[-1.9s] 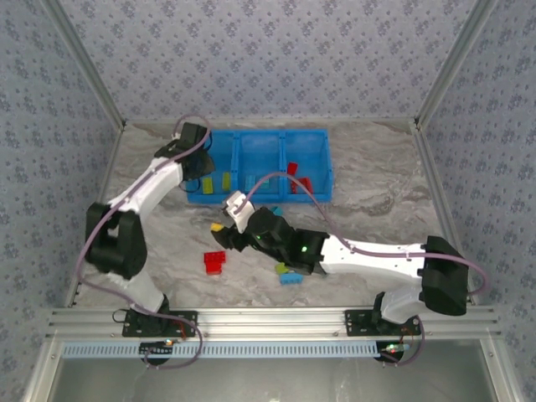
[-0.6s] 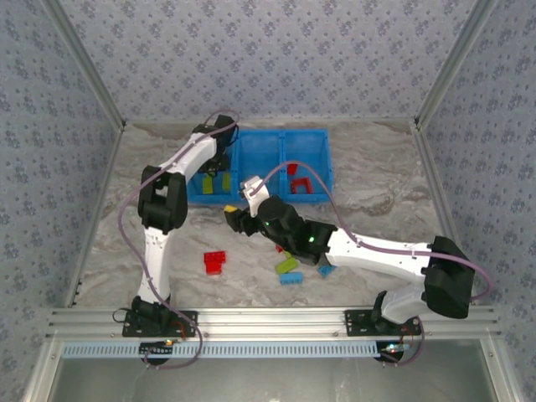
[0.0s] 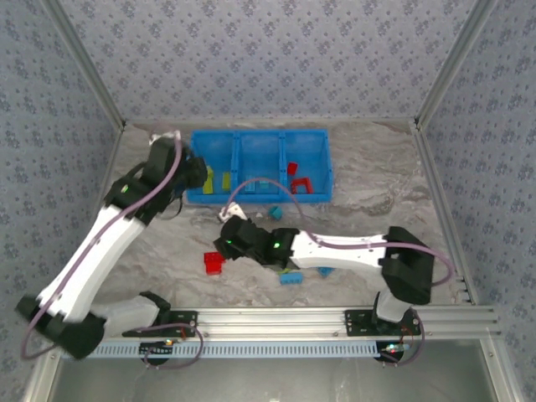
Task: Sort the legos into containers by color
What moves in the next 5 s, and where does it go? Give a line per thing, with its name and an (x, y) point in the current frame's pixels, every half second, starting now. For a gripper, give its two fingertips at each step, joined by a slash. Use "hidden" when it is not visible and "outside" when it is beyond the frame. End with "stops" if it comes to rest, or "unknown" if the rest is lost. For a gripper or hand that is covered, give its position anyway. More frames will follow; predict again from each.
robot's left gripper: (181, 169)/(197, 165) (180, 211)/(195, 210) (183, 214)/(197, 214) (177, 223)/(192, 222) (163, 259)/(178, 256) (166, 245)/(180, 242) (252, 191)/(269, 193) (274, 181)/(292, 184) (274, 181)/(292, 184) (291, 176)/(310, 182) (299, 182)/(317, 191)
robot's right gripper: (221, 239)/(238, 228) (209, 266)/(227, 251) (202, 255)/(229, 251) (205, 256)/(230, 255) (210, 255)/(229, 254) (230, 236)/(249, 235) (296, 179)/(315, 180) (303, 166)/(320, 164) (301, 156)/(317, 155) (298, 153)/(314, 154) (295, 152)/(312, 155)

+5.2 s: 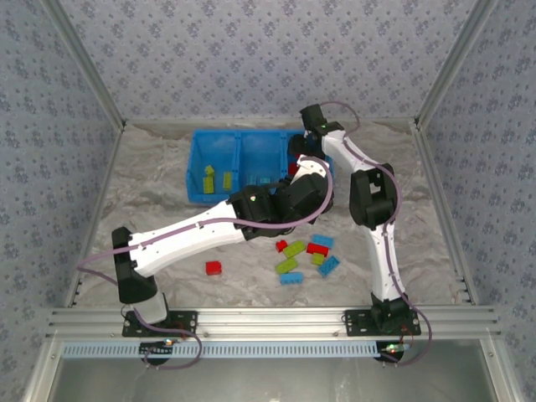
long green brick: (294, 249) (294, 249) (294, 249) (294, 249) (294, 249) (278, 234) (252, 210) (226, 186) (210, 167) (219, 150) (224, 157)
robot's left gripper: (298, 185)/(316, 193) (289, 192)/(307, 199) (260, 210)/(277, 212) (285, 233)/(299, 243) (290, 238)/(301, 251) (293, 245)/(299, 254) (293, 235)/(299, 242) (229, 177)/(237, 179) (209, 160)/(217, 158) (217, 146)/(224, 145) (220, 154)/(229, 152)
robot's right gripper: (294, 150)/(313, 153) (300, 140)/(314, 143) (314, 161)/(330, 162) (328, 236)/(343, 232) (332, 252)/(347, 248) (334, 254)/(349, 250) (327, 251)/(343, 244) (272, 230)/(288, 216) (214, 213)/(233, 197) (196, 194)/(218, 181) (203, 185)/(225, 175)

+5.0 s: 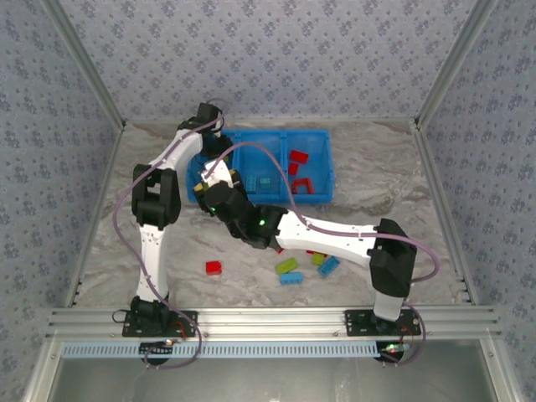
square red brick: (214, 268) (214, 268) (214, 268) (214, 268) (214, 268) (219, 259) (254, 203) hidden hidden hidden (309, 173)
robot's left gripper: (220, 154)/(229, 152) (218, 158)/(230, 154) (177, 149)/(195, 140) (153, 220)/(173, 211) (169, 240)/(186, 232) (178, 245)/(192, 239) (195, 225)/(210, 226) (297, 210)/(320, 225) (308, 199)/(331, 212) (307, 203)/(330, 215) (306, 204)/(329, 215)
robot's right gripper: (203, 185)/(225, 174) (202, 185)/(224, 175) (210, 219)/(231, 204) (216, 278)/(229, 250) (214, 274)/(220, 254) (222, 264)/(226, 254) (252, 211)/(262, 204) (297, 175)/(308, 173) (304, 161)/(315, 161) (304, 167)/(315, 168) (303, 167)/(317, 168)

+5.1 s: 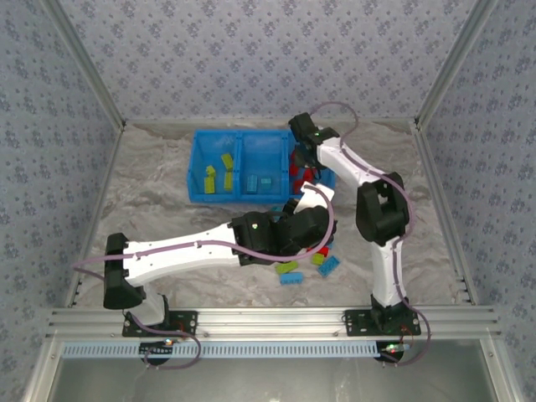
long blue brick: (291, 278) (291, 278) (291, 278) (291, 278) (291, 278) (291, 278) (291, 278) (291, 277) hidden hidden (272, 176)
robot's left gripper: (304, 206)/(327, 218) (282, 216)/(304, 225) (259, 241)/(280, 247) (255, 248)/(277, 251) (274, 265)/(290, 275) (284, 272)/(294, 289) (286, 277)/(292, 288) (290, 260)/(294, 265) (255, 179)/(260, 180) (272, 170)/(277, 169) (271, 176)/(276, 174)
robot's right gripper: (304, 161)/(318, 162) (312, 156)/(329, 157) (311, 212)/(328, 209) (307, 250)/(324, 242) (307, 263)/(322, 251) (321, 260)/(336, 248) (321, 262)/(336, 250) (308, 263)/(324, 248) (280, 227)/(298, 215) (279, 210)/(299, 202) (278, 209)/(297, 202)

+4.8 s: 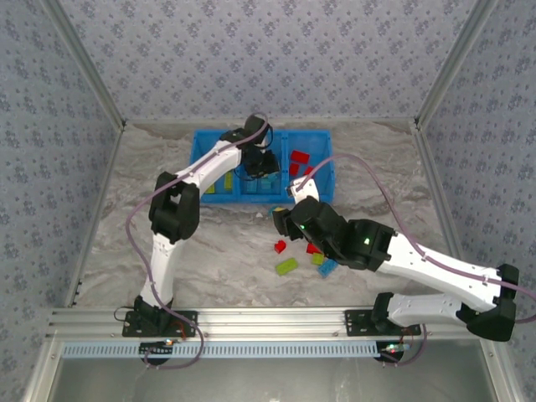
small red brick: (280, 246) (280, 246) hidden hidden hidden hidden hidden hidden (318, 187) stops
robot's left gripper: (270, 174)/(275, 172) (268, 177)/(278, 173) (255, 173)/(267, 169) (241, 241)/(257, 247) (243, 262)/(259, 272) (263, 257)/(281, 270) (295, 225)/(314, 235) (299, 225)/(318, 238) (304, 241)/(321, 257) (291, 239)/(309, 254) (280, 247)/(298, 265)
robot's right gripper: (279, 210)/(298, 202) (278, 210)/(297, 204) (282, 233)/(303, 225) (278, 250)/(296, 239) (277, 247)/(288, 241) (293, 217)/(303, 214) (310, 180)/(319, 178) (315, 179)/(325, 177) (312, 181)/(326, 178) (314, 163)/(331, 162) (326, 195)/(347, 195)

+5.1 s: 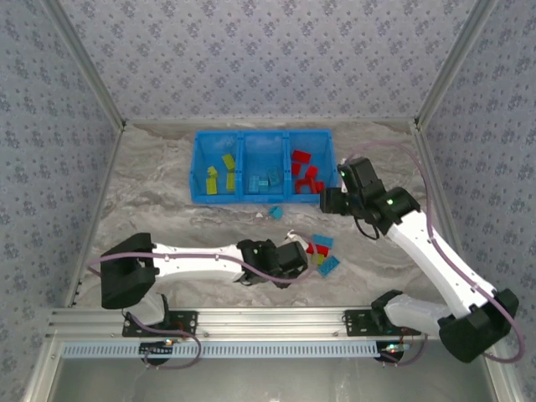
long green brick: hidden hidden hidden hidden (221, 217) (205, 226) (199, 230) (201, 229) (206, 213) (215, 173) (221, 169)
robot's left gripper: (273, 252)/(291, 270) (271, 260)/(286, 278) (277, 258)/(287, 272) (264, 242)/(273, 249) (210, 182)/(221, 183) (187, 210)/(211, 209) (190, 231)/(211, 231) (197, 229)/(209, 228) (200, 228)/(207, 227) (212, 172)/(219, 171) (219, 168)/(225, 167)
robot's right gripper: (326, 199)/(346, 199) (324, 230)/(343, 228) (325, 233)/(344, 232) (322, 234)/(339, 231) (253, 237)/(268, 222) (252, 224)/(269, 213) (249, 229)/(266, 217) (249, 229)/(266, 218) (250, 229)/(266, 218) (257, 208)/(275, 199) (243, 195)/(260, 185)

